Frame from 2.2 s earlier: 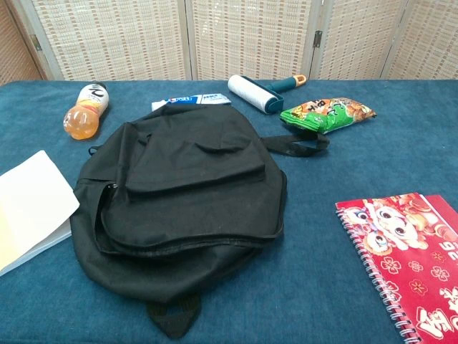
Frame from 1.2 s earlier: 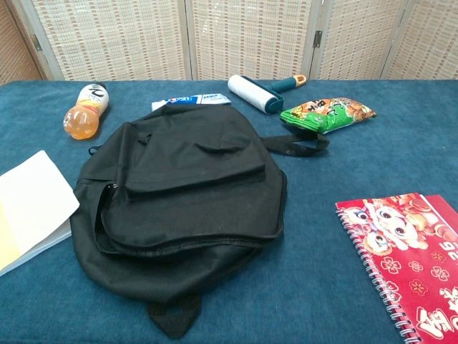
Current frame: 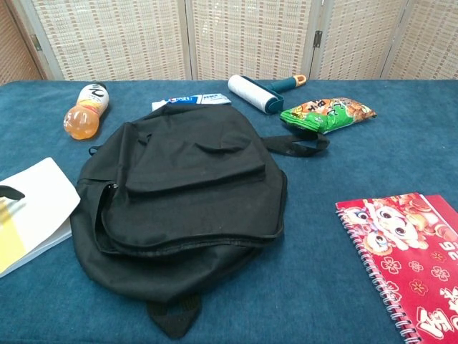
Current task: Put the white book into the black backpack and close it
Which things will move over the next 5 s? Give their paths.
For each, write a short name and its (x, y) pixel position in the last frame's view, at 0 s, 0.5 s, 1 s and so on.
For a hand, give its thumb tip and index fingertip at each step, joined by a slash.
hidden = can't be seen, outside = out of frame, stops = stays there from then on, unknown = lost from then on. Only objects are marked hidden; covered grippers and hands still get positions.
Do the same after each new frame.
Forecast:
white and yellow book: (27, 211) (43, 195) (50, 180) (51, 177) (49, 176) (34, 167) (20, 136) (17, 117) (20, 120) stops
left robot hand: (7, 228)/(24, 196) (21, 219)/(35, 179) (28, 205)/(45, 163) (29, 200)/(40, 165) (25, 196)/(33, 170) outside outside outside outside outside outside
right robot hand: outside outside outside outside outside outside outside (330, 236)/(270, 160) (283, 245)/(229, 175) (244, 230)/(202, 180) (227, 205)/(199, 168)

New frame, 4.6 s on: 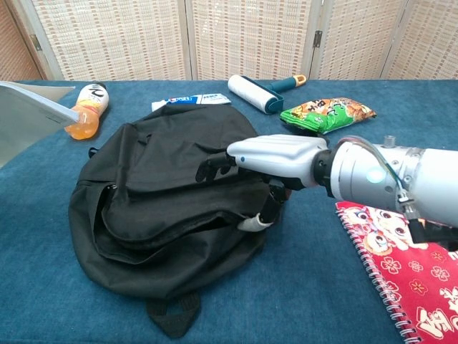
white and yellow book: (20, 119) (22, 120) (32, 115) (60, 115) (98, 124) (140, 136) (175, 154) (161, 182) (160, 182) (158, 169) (164, 177)
black backpack: (176, 203) (175, 203) (174, 202) (174, 193) (172, 182) (167, 173) (159, 166) (156, 163) (151, 158) (143, 156) (144, 157)
left robot hand: outside outside outside outside outside (60, 122)/(53, 94) (115, 143)/(110, 127) (119, 186)/(119, 172) (130, 203)/(133, 192) (140, 190)/(141, 180) (148, 197)/(168, 158)
right robot hand: (238, 226)/(198, 180) (224, 200)/(199, 165) (210, 170)/(199, 140) (191, 120)/(192, 94) (169, 82)/(174, 61) (145, 65)/(152, 44) (126, 55)/(137, 33) (127, 49)/(138, 27) (119, 42)/(132, 20) (117, 43)/(131, 19) (122, 44)/(137, 20)

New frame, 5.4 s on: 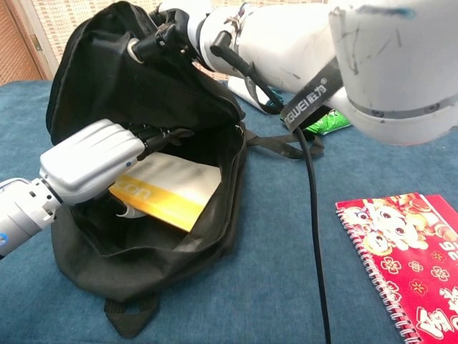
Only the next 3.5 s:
white and yellow book: (167, 188) (172, 186) (164, 190) (152, 191) (151, 200) stops
black backpack: (146, 158) (145, 155) (148, 154) (149, 157) (150, 161) (152, 179) (158, 201) (161, 202)
left robot hand: (150, 210)/(193, 133) (158, 208)/(196, 129) (138, 216)/(179, 135) (122, 202)/(160, 111) (87, 190)/(116, 99) (41, 170)/(61, 75) outside outside
right robot hand: (131, 44)/(145, 21) (132, 34)/(146, 12) (143, 33)/(157, 9) (147, 40)/(163, 17) (150, 49)/(165, 27) (155, 80)/(157, 57) (183, 127)/(164, 81) (223, 142)/(202, 62)

